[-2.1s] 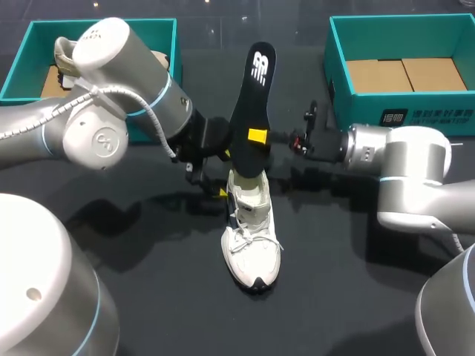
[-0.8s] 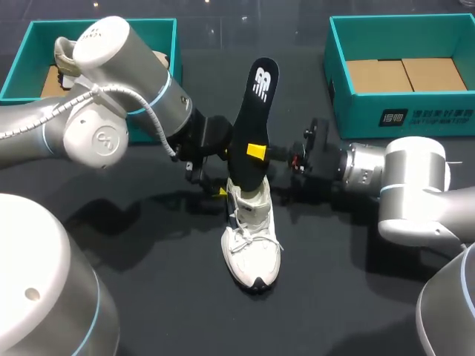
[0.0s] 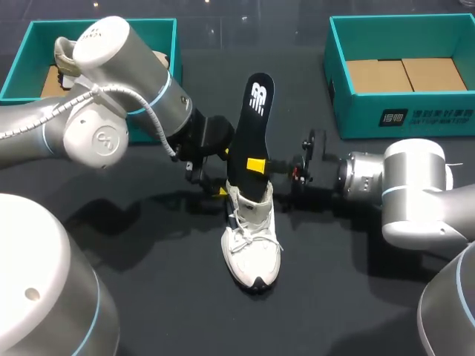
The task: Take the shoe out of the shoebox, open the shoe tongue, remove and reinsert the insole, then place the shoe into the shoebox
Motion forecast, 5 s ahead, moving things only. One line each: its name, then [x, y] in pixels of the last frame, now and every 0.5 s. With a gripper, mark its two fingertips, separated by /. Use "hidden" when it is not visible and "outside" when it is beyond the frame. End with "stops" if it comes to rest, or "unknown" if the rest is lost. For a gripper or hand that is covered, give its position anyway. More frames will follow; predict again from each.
white sneaker: [251, 227] [251, 227] [251, 227] [251, 226] [252, 225] [254, 224] [255, 224] [256, 223] [257, 222] [258, 220] [259, 218]
black insole: [251, 144] [250, 150] [249, 156] [247, 157] [245, 155] [246, 154] [249, 158] [251, 169] [251, 174] [251, 172] [250, 170]
robot's right gripper: [247, 163]/[247, 163] [247, 176]/[247, 176] [246, 183]/[247, 182] [245, 184]/[245, 181] [242, 180]/[243, 176] [242, 169]/[242, 166] [243, 167]/[243, 167] [245, 182]/[245, 181] [244, 188]/[243, 185] [242, 181]/[241, 178] [241, 170]/[241, 168]

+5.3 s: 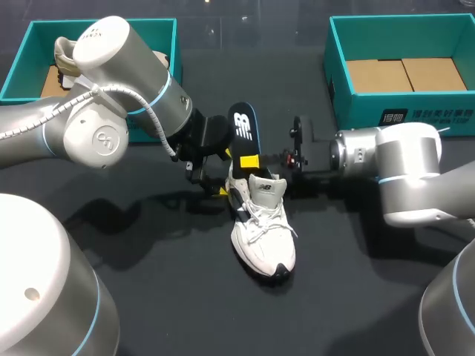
black insole: [250, 168] [253, 184] [253, 186] [253, 186] [257, 195] [256, 200] [257, 199] [259, 202] [259, 209] [259, 210] [260, 213]
robot's left gripper: [227, 162]/[223, 194] [227, 162]/[223, 194] [227, 162]/[223, 194] [227, 162]/[223, 194] [227, 162]/[223, 194] [227, 162]/[223, 194] [225, 163]/[223, 195] [217, 161]/[217, 193] stops
robot's right gripper: [240, 163]/[240, 162] [242, 177]/[241, 177] [239, 180]/[237, 179] [235, 169]/[233, 168] [240, 175]/[240, 175] [236, 178]/[235, 176] [239, 166]/[237, 163] [243, 168]/[243, 168] [240, 179]/[240, 178] [240, 167]/[240, 164] [243, 177]/[243, 177]

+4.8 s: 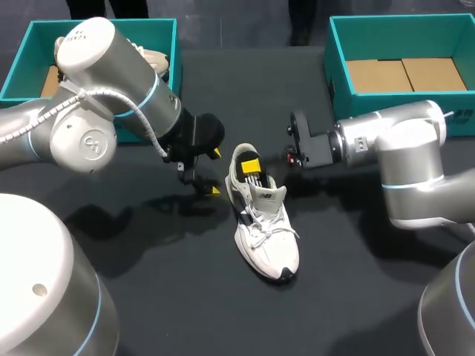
robot's left gripper: [216, 161]/[216, 193] [216, 161]/[216, 193] [216, 161]/[216, 193] [216, 161]/[216, 193] [216, 161]/[216, 193] [211, 152]/[209, 184] [191, 141]/[185, 173] [174, 127]/[165, 159] [165, 125]/[150, 156] stops
robot's right gripper: [242, 169]/[242, 169] [241, 177]/[242, 174] [241, 170]/[243, 164] [251, 153]/[257, 147] [267, 143]/[276, 141] [282, 138]/[282, 138] [283, 137]/[284, 137] [267, 145]/[267, 145] [263, 150]/[263, 150] [246, 170]/[246, 170] [239, 171]/[239, 171]

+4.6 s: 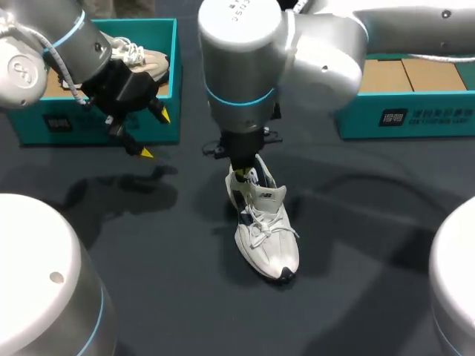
robot's right gripper: [241, 172]/[242, 172] [241, 173]/[241, 173] [250, 175]/[250, 175] [255, 185]/[255, 185] [251, 179]/[251, 179] [259, 185]/[259, 185] [255, 187]/[256, 187] [258, 185]/[258, 185] [255, 197]/[256, 196] [245, 206]/[268, 201] [236, 204]/[274, 195]

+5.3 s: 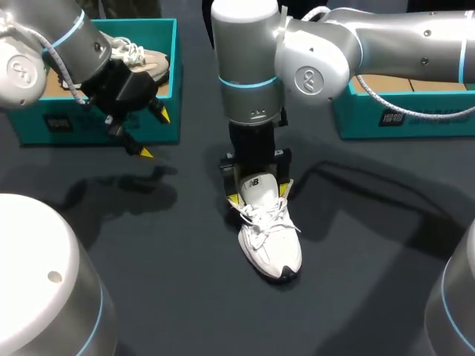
robot's right gripper: [237, 204]/[276, 196] [238, 201]/[277, 192] [240, 201]/[280, 194] [241, 200]/[283, 194] [244, 206]/[287, 201] [245, 211]/[289, 207] [255, 204]/[272, 201] [254, 197]/[268, 195] [252, 193]/[264, 191] [258, 191]/[268, 189] [262, 194]/[267, 193]

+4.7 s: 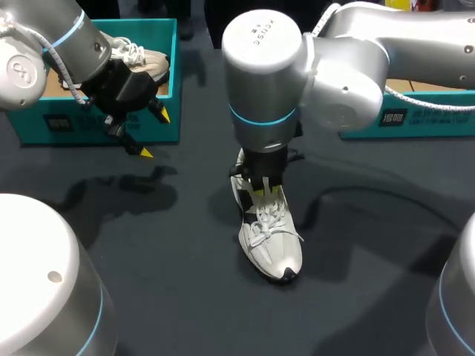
robot's right gripper: [262, 193]/[269, 191] [260, 194]/[266, 193] [255, 190]/[265, 186] [241, 191]/[265, 166] [242, 189]/[255, 157] [237, 177]/[240, 140] [242, 169]/[236, 132] [241, 165]/[233, 132] [246, 167]/[238, 134] [250, 166]/[241, 135] [253, 165]/[247, 140]

